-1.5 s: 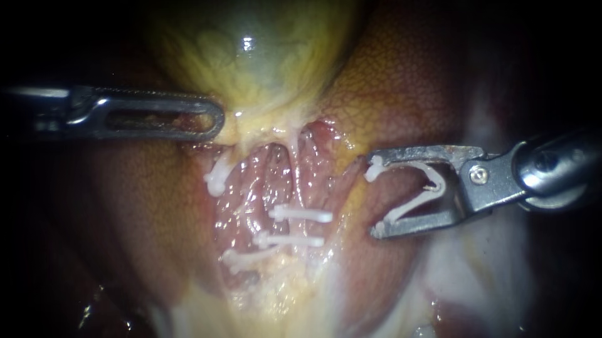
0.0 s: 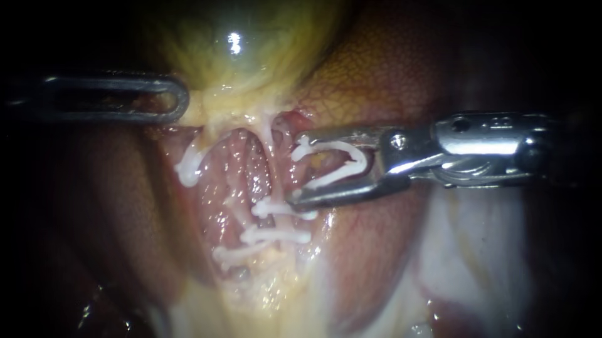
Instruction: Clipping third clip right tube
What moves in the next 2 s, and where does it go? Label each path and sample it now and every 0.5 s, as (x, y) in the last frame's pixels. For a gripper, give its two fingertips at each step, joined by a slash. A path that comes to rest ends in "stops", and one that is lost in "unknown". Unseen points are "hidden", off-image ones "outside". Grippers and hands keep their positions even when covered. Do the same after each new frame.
white surgical clip: (328, 168) (286, 155) (271, 152) (266, 146) (263, 144)
right gripper: (297, 138)/(290, 200) (254, 131)/(247, 182) (229, 136)/(235, 179) (221, 131)/(229, 167) (218, 142)/(220, 163)

